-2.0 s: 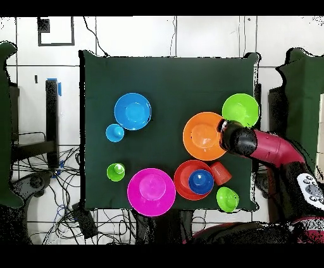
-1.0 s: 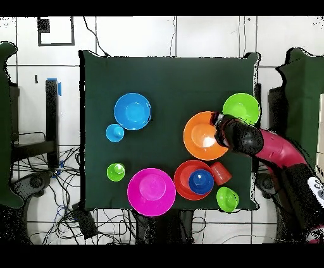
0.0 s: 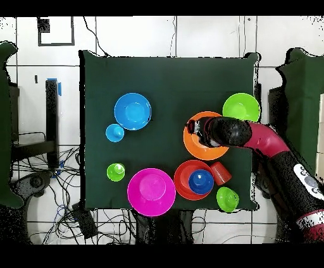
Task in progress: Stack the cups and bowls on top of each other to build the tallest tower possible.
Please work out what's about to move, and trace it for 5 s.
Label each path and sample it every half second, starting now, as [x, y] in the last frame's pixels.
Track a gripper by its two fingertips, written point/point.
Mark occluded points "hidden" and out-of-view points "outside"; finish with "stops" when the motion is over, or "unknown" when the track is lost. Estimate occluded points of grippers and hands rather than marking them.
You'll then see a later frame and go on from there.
large orange bowl: [208, 136] [208, 136] [208, 136] [208, 136] [208, 136] [209, 136] [212, 137] [213, 135] [216, 132] [222, 129] [228, 127]
gripper: [188, 124]/[197, 124] [187, 134]/[196, 133] [195, 127]/[204, 124] [186, 113]/[195, 109] [181, 118]/[191, 117] [185, 127]/[194, 126] [188, 131]/[193, 130] [188, 130]/[192, 129] [193, 131]/[193, 131] [198, 130]/[198, 130] [203, 123]/[203, 123]

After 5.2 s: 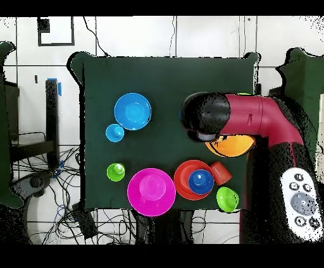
large orange bowl: [230, 126] [227, 127] [224, 134] [221, 149] [215, 176] [215, 175] [213, 173] [223, 178] [233, 182] [227, 187] [220, 190]
gripper: [205, 122]/[205, 122] [196, 128]/[196, 128] [190, 128]/[190, 128] [201, 140]/[201, 140] [192, 171]/[192, 171] [191, 172]/[191, 172] [191, 170]/[191, 170] [204, 174]/[204, 174] [215, 177]/[215, 177] [208, 184]/[208, 184] [201, 189]/[201, 189]

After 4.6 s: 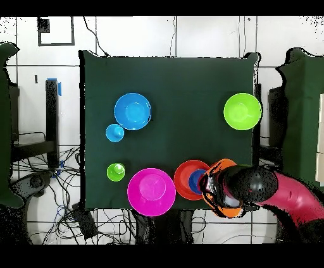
large orange bowl: [225, 188] [219, 190] [218, 191] [217, 190] [216, 188] [206, 185] [191, 182] [193, 183] [192, 183] [191, 181] [190, 180]
gripper: [207, 185]/[207, 185] [201, 189]/[201, 189] [198, 190]/[198, 190] [197, 189]/[197, 189] [198, 188]/[198, 188] [194, 188]/[201, 189] [192, 187]/[203, 189] [192, 187]/[203, 189] [193, 186]/[203, 188] [193, 186]/[203, 188] [192, 183]/[203, 185]

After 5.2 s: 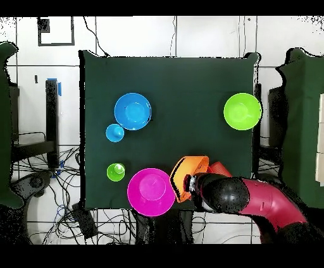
large orange bowl: [190, 180] [199, 183] [199, 182] [199, 182] [199, 182] [199, 182] [199, 182] [200, 182] [205, 182] stops
red cup: [220, 173] [228, 168] [233, 161] hidden [245, 147] [248, 142] [248, 143] [246, 146] hidden hidden hidden
red bowl: [194, 180] hidden [202, 185] stops
gripper: [189, 180]/[199, 182] [181, 176]/[192, 176] [182, 168]/[192, 167] [185, 162]/[195, 162] [185, 163]/[194, 163] [185, 163]/[194, 163] [185, 163]/[194, 163] [188, 162]/[198, 162] [196, 164]/[206, 165] [202, 164]/[213, 166] [204, 163]/[215, 165]

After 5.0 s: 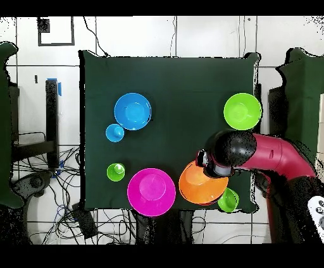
large orange bowl: [204, 181] [204, 181] [204, 183] [206, 184] [207, 185] [205, 188] stops
gripper: [204, 163]/[215, 165] [205, 161]/[216, 164] [211, 160]/[220, 163] [212, 161]/[220, 164] [208, 159]/[216, 162] [209, 155]/[218, 157] [203, 148]/[213, 149] [189, 145]/[199, 145] [170, 144]/[180, 143] [172, 144]/[182, 144] [185, 145]/[195, 146]

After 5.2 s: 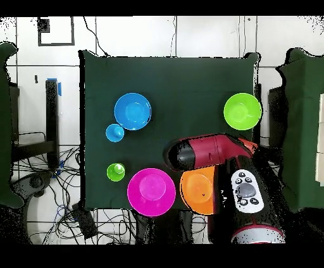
large green bowl: [242, 111] [242, 111] [242, 111] [242, 111] [242, 111] [242, 111] [240, 112] [229, 117] stops
gripper: [188, 145]/[198, 147] [193, 141]/[202, 144] [204, 145]/[212, 148] [208, 141]/[217, 141] [212, 126]/[222, 125] [214, 118]/[224, 117] [217, 118]/[225, 117] [212, 121]/[220, 119] [213, 119]/[213, 119] [212, 119]/[212, 119] [208, 120]/[217, 118]

